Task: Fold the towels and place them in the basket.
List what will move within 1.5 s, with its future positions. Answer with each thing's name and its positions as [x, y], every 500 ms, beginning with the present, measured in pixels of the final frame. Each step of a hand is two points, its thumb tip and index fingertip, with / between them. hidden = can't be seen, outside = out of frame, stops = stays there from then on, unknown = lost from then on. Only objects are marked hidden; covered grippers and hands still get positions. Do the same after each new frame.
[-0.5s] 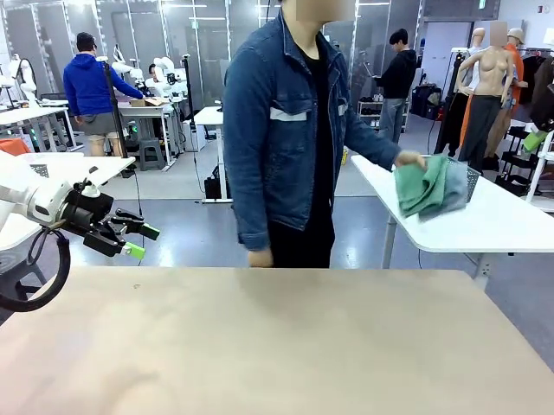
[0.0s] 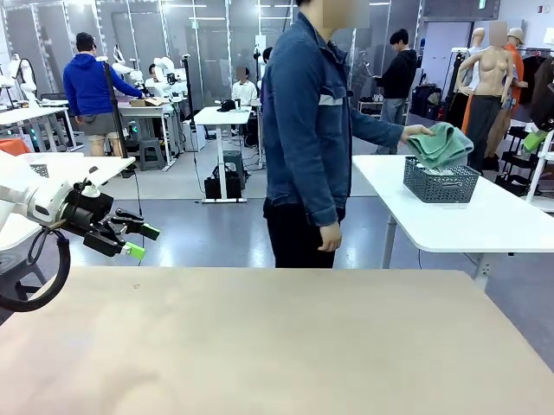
green towel: [440, 145] [439, 172] stops
hand on the left: [338, 246]/[327, 251] [348, 229]/[336, 234] [353, 234]/[341, 239] [376, 236]/[363, 241]
hand on the right: [435, 134]/[428, 139] [431, 167]/[434, 169] [415, 144]/[416, 149] outside

